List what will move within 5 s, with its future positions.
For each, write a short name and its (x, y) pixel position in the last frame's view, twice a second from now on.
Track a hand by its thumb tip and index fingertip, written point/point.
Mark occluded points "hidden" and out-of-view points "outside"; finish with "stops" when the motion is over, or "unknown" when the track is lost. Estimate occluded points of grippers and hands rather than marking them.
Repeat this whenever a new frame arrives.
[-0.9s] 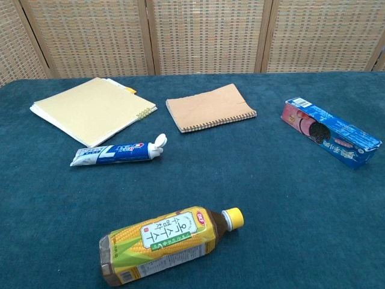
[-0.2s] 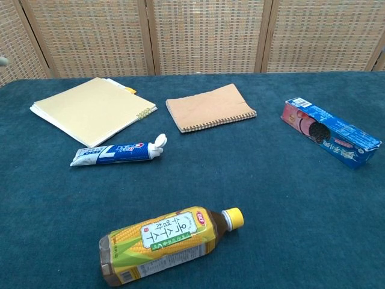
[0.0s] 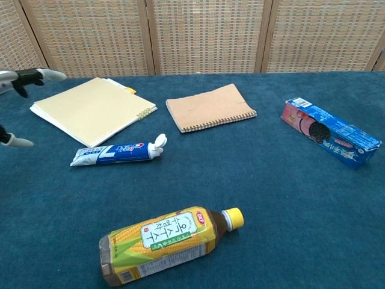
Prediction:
blue and white toothpaste tube: (119, 154) (119, 154) (119, 154) (118, 154) (114, 155) (112, 143) (130, 114) (173, 79) (211, 61) (239, 64) (251, 65)
left robot hand: (32, 144)/(65, 76) (83, 156)/(114, 114) (94, 162)/(123, 132) (102, 165)/(127, 139) (102, 165)/(119, 145) (103, 153)/(114, 135) (120, 125)/(129, 105) (164, 94)/(166, 70) (201, 78)/(202, 55) (229, 82)/(229, 59) (240, 83)/(240, 60)

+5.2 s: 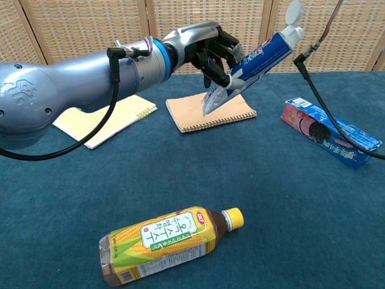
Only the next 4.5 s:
blue and white toothpaste tube: (254, 65) (259, 66) (260, 60) (260, 53) (261, 48) (262, 51) (255, 55) (197, 82) (150, 120) (149, 149)
left robot hand: (244, 84)/(243, 61) (250, 82)/(248, 60) (250, 76)/(246, 54) (250, 71)/(245, 49) (255, 65)/(249, 44) (258, 65)/(251, 44) (255, 66)/(248, 45) (194, 90)/(194, 70) (142, 129)/(153, 102) (82, 133)/(100, 78)
right robot hand: outside (265, 0)/(223, 0) (280, 0)/(238, 0) (288, 0)/(248, 0) (288, 0)/(248, 0) (286, 0)/(246, 0) (289, 0)/(249, 0) outside outside outside

